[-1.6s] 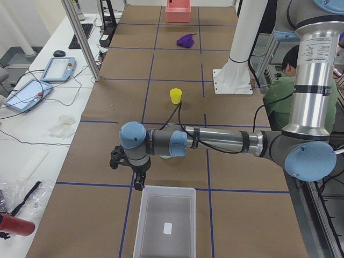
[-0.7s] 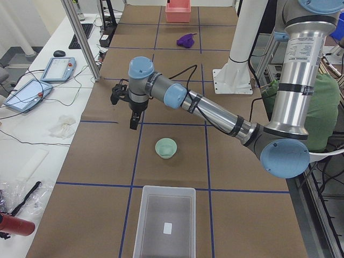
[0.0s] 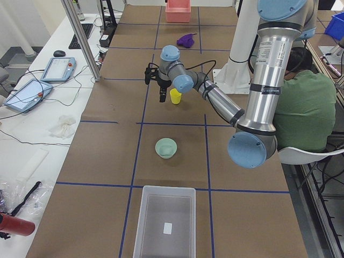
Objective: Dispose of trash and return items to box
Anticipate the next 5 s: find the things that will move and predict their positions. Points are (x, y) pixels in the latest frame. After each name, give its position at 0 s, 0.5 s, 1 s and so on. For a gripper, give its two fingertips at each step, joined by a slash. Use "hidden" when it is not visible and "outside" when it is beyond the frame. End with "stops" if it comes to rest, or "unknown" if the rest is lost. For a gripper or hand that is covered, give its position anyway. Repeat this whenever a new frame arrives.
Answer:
yellow cup: (176, 96) (176, 96) (176, 96) (176, 96) (176, 95) (170, 89) (159, 86) (146, 87) (137, 92) (131, 99) (124, 106)
robot's left gripper: (161, 102)/(161, 89) (169, 99)/(169, 88) (174, 100)/(174, 90) (176, 105)/(176, 95) (176, 101)/(176, 97) (172, 93)/(172, 93) (160, 85)/(160, 85) (145, 87)/(145, 87) (132, 95)/(132, 95) (125, 100)/(125, 100) (119, 106)/(119, 106)
robot's right gripper: (166, 3)/outside (166, 3)/outside (166, 3)/outside (166, 3)/outside (166, 3)/outside (165, 3)/(166, 0) (166, 11)/(167, 7) (172, 26)/(174, 22) (179, 39)/(181, 34) (185, 44)/(186, 39) (186, 45)/(187, 41)

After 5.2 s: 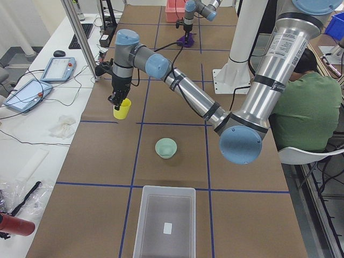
yellow cup: (121, 109) (118, 117) (131, 143) (145, 170) (160, 198) (167, 199) (170, 198) stops
purple cloth: (186, 41) (185, 41) (182, 33) (179, 24) (177, 15) (176, 9) (176, 5) stops
robot's left gripper: (117, 110)/(118, 109) (113, 118)/(113, 118) (103, 151)/(103, 151) (133, 193)/(133, 192) (157, 205)/(157, 205) (167, 209)/(167, 209) (169, 203)/(169, 203) (168, 207)/(170, 202) (160, 206)/(166, 188) (145, 175)/(153, 158) (147, 162)/(153, 146)
robot's right gripper: (186, 45)/(187, 41) (185, 42)/(185, 41) (182, 31)/(182, 31) (179, 18)/(179, 17) (179, 8)/(179, 8) (179, 0)/outside outside outside outside outside outside

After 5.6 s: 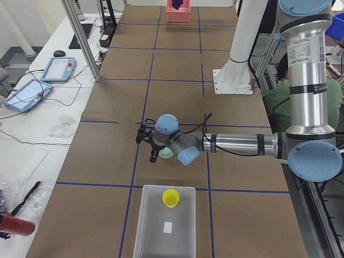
pale green bowl: (166, 148) (166, 148) (166, 148) (166, 148) (166, 148) (166, 148) (166, 149) (166, 174) (166, 200) (167, 223) (169, 239)
purple cloth: (177, 2) (176, 5) (175, 8) stops
robot's left gripper: (152, 159)/(157, 144) (154, 159)/(158, 144) (159, 161)/(163, 147) (163, 166)/(167, 153) (164, 158)/(164, 156) (169, 150)/(169, 150) (164, 158)/(164, 157) (151, 182)/(151, 182) (155, 221)/(155, 221) (164, 242)/(164, 241) (162, 254)/(164, 243)
robot's right gripper: outside outside outside outside outside outside (171, 3)/outside (175, 6)/(175, 2) stops

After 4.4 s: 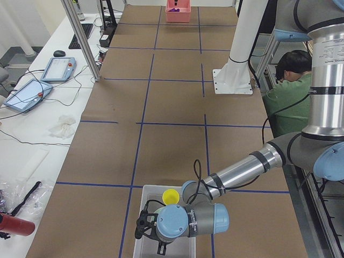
pale green bowl: (167, 219) (169, 235) (170, 245) stops
robot's left gripper: (162, 238)/(163, 237) (163, 251)/(164, 244) (150, 252)/(156, 229) (130, 215)/(139, 192) (127, 181)/(138, 164) (136, 180)/(144, 162) (147, 184)/(152, 165) stops

